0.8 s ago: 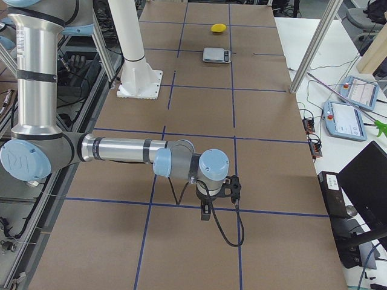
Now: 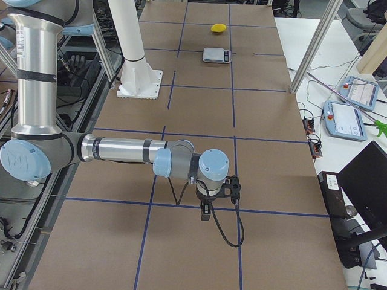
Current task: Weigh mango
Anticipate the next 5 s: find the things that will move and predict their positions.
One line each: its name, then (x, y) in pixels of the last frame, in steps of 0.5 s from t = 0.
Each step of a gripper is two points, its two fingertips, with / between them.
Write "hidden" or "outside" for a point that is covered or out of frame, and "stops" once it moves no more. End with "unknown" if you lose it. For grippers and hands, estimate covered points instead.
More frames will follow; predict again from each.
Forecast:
yellow mango: (218, 28) (218, 28) (218, 28) (218, 28) (218, 28) (218, 28) (219, 28) (219, 27) (216, 33) (211, 44) (211, 48)
right gripper: outside outside outside outside outside (220, 26)/(220, 21) (220, 28)/(220, 24) (219, 30)/(220, 26) (216, 37)/(216, 33) (211, 47)/(211, 43) (210, 51)/(211, 47)

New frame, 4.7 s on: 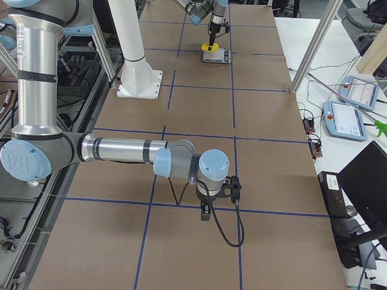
right gripper: (209, 51)/(210, 47) (211, 51)/(212, 47) (213, 52)/(213, 48) (215, 48)/(215, 43) (216, 40)/(217, 35) (218, 32)/(218, 27) outside outside outside outside outside

